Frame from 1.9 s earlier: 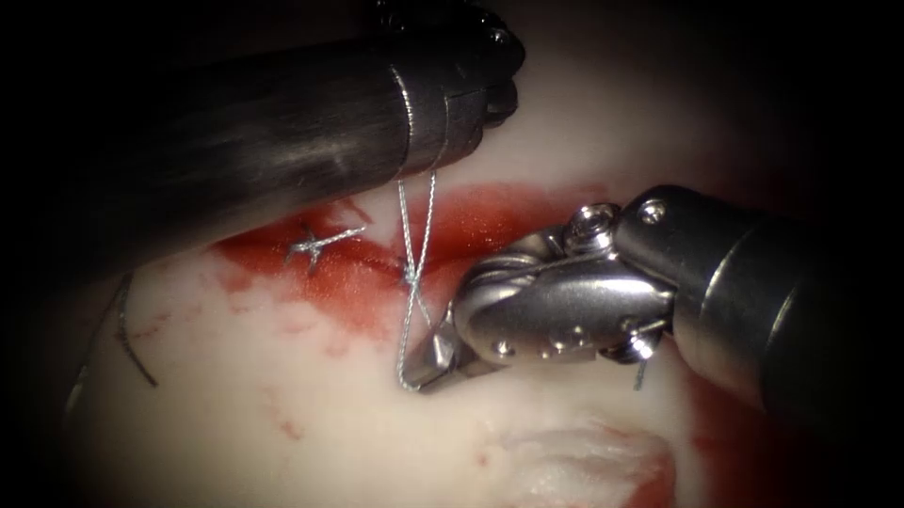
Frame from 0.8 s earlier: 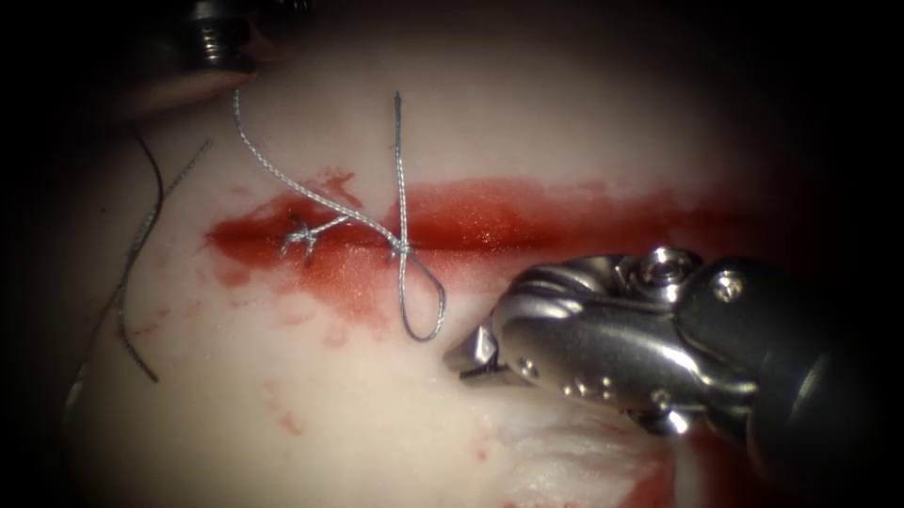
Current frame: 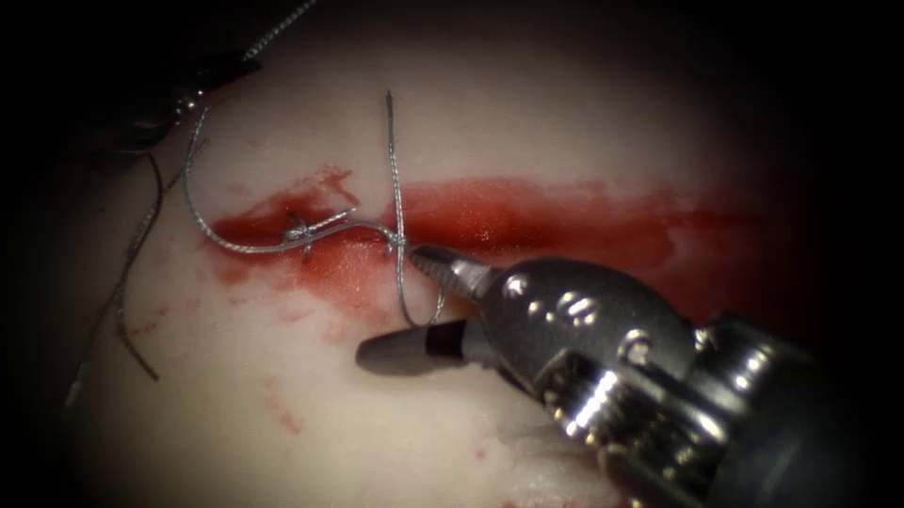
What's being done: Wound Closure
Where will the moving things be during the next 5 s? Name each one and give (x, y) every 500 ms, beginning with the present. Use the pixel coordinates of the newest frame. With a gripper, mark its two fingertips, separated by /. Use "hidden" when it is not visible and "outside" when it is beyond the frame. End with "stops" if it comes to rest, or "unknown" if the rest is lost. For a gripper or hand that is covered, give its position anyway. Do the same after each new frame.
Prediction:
long braided suture thread: (251, 230) (251, 230) (253, 233) (254, 236) (258, 243) (260, 247) (251, 223) (246, 187) (273, 172) (300, 156) (321, 140)
braided suture tail: (407, 251) (407, 251) (413, 252) (419, 254) (435, 288) (462, 346) (465, 371) (454, 373) (450, 375) stops
right gripper: (412, 254)/(356, 357) (347, 275)/(297, 357) (370, 274)/(339, 326) (393, 273)/(381, 296) (448, 331)/(456, 343) (495, 382)/(511, 389) (510, 290)/(515, 342) (506, 160)/(496, 275) (456, 172)/(453, 280) (406, 184)/(410, 285) (362, 192)/(371, 287)

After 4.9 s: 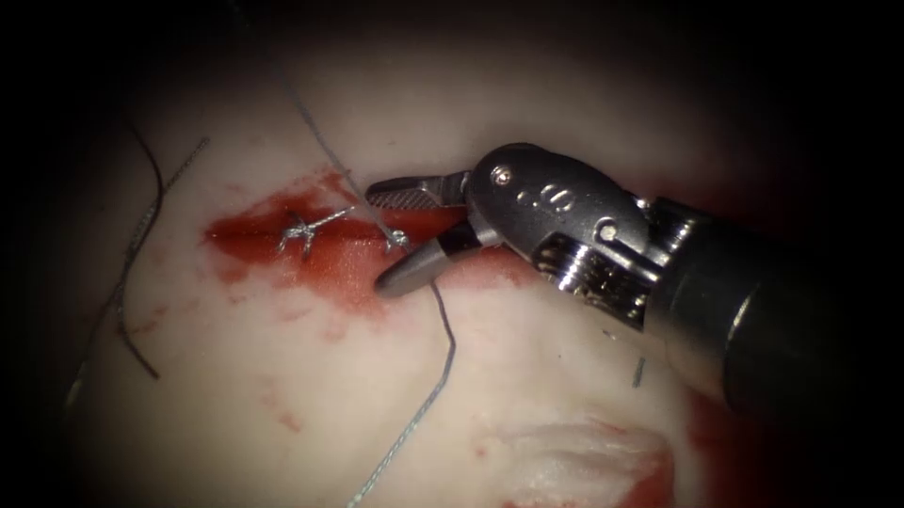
long braided suture thread: (322, 144) (318, 124) (322, 124) (320, 123) (297, 128) (247, 140) (213, 160) (213, 187) (296, 217) (314, 220) (314, 219)
left gripper: outside outside outside outside outside outside (262, 45)/(264, 54) (229, 183)/(230, 195) (115, 298)/(113, 307) (146, 259)/(147, 271) (318, 335)/(319, 347)
right gripper: (366, 193)/(376, 289) (349, 188)/(355, 277) (311, 206)/(315, 296) (288, 209)/(294, 288) (278, 219)/(280, 254) (352, 149)/(351, 181) (454, 63)/(449, 124) (450, 64)/(437, 150) (448, 73)/(431, 159) (441, 77)/(423, 164) (435, 79)/(416, 166)

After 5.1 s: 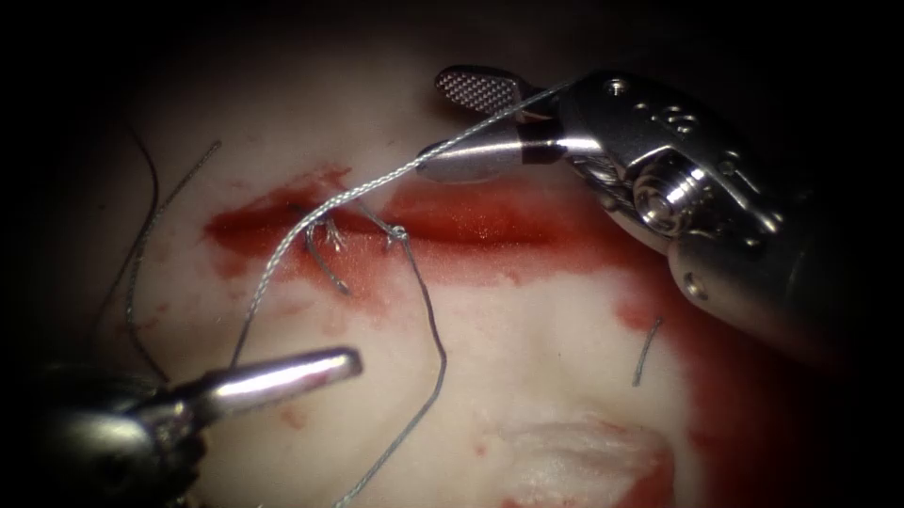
long braided suture thread: (314, 219) (325, 202) (362, 176) (364, 148) (417, 115) (459, 87) (459, 95) (459, 99) (453, 116) (447, 134) (436, 175)
braided suture tail: (442, 382) (442, 382) (446, 382) (405, 298) (368, 190) (346, 103) (363, 109) (364, 109) (354, 100) (343, 92) (292, 102)
left gripper: (357, 357)/(359, 370) (331, 223)/(307, 416) (462, 350)/(445, 436) (455, 309)/(455, 329) (419, 195)/(422, 214) (397, 102)/(401, 121) (417, 109)/(421, 130) (421, 110)/(425, 131) (410, 101)/(414, 122) (399, 91)/(403, 112) (364, 122)/(368, 144)
right gripper: (434, 79)/(415, 167) (425, 87)/(405, 174) (417, 96)/(395, 179) (441, 97)/(421, 179) (423, 141)/(418, 230) (391, 172)/(395, 268) (340, 165)/(339, 257) (319, 167)/(302, 251) (309, 166)/(296, 253) (298, 165)/(289, 255) (384, 154)/(377, 250)

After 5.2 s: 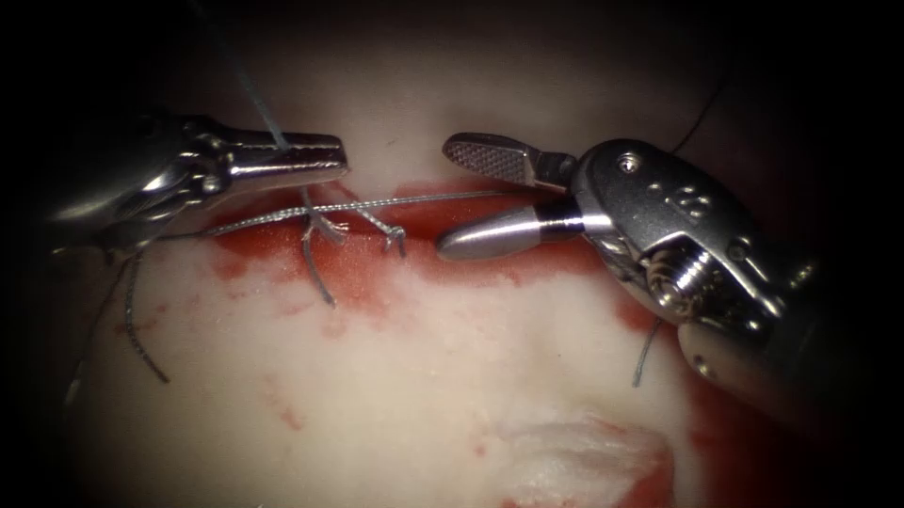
long braided suture thread: (431, 198) (431, 198) (429, 198) (427, 198) (427, 198) (427, 198) (427, 198) (427, 198) (427, 198) (431, 148) (427, 125)
braided suture tail: (261, 110) (186, 374) (174, 342) (162, 310) (218, 342) (273, 374) (328, 406) stops
left gripper: (343, 145)/(347, 168) outside outside (174, 272)/(205, 274) (191, 254)/(228, 320) (208, 235)/(252, 367) (225, 216)/(275, 413) (290, 126)/(347, 275) (234, 198)/(246, 299) (242, 200)/(243, 216) (362, 114)/(361, 127)
right gripper: (444, 147)/(436, 247) (585, 107)/(583, 190) (563, 115)/(559, 196) (541, 123)/(534, 202) (486, 165)/(474, 243) (432, 207)/(413, 285) (377, 248)/(353, 326) (589, 127)/(583, 172) (592, 124)/(588, 168) (585, 130)/(579, 174) (477, 175)/(464, 217)

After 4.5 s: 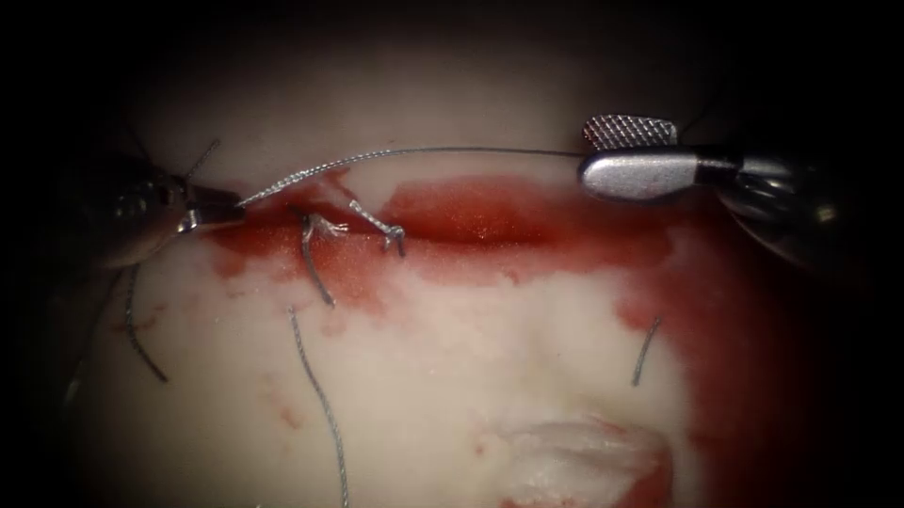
long braided suture thread: (431, 148) (427, 125) (415, 111) (370, 134) (341, 147) (313, 160) (282, 174) (299, 199) (305, 206) (298, 206) (293, 205)
short suture scrap: (140, 260) (140, 260) (140, 260) (140, 260) (150, 264) (160, 268) (168, 271) stops
left gripper: (242, 200)/(243, 216) (362, 114)/(361, 127) (407, 85)/(405, 95) (154, 285)/(154, 294) outside outside outside outside outside outside outside
right gripper: (585, 130)/(579, 174) (477, 175)/(464, 217) (406, 204)/(386, 246) (477, 168)/(458, 210) (441, 141)/(426, 165) (404, 114)/(395, 121) (381, 68)/(377, 61) (390, 31)/(386, 18) (393, 65)/(390, 56) (365, 109)/(362, 101) (311, 197)/(307, 190)

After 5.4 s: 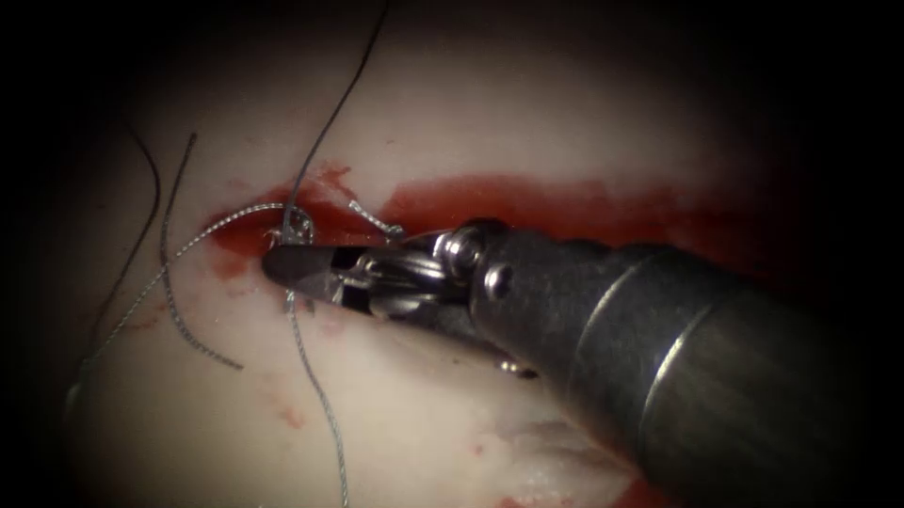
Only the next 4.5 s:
long braided suture thread: (290, 205) (282, 233) (280, 231) (267, 222) (259, 210) (294, 205) (314, 227) (349, 233) (392, 230) (436, 226)
left gripper: outside (175, 312)/(178, 231) (301, 237)/(288, 246) (286, 200)/(246, 238) (256, 209)/(233, 233) (217, 405)/(212, 413) outside outside outside outside
right gripper: (267, 268)/(263, 261) (213, 466)/(208, 459) outside outside outside (285, 411)/(243, 492) (362, 271)/(333, 267) (390, 209)/(367, 180) (383, 178)/(351, 136) (370, 148)/(327, 91)

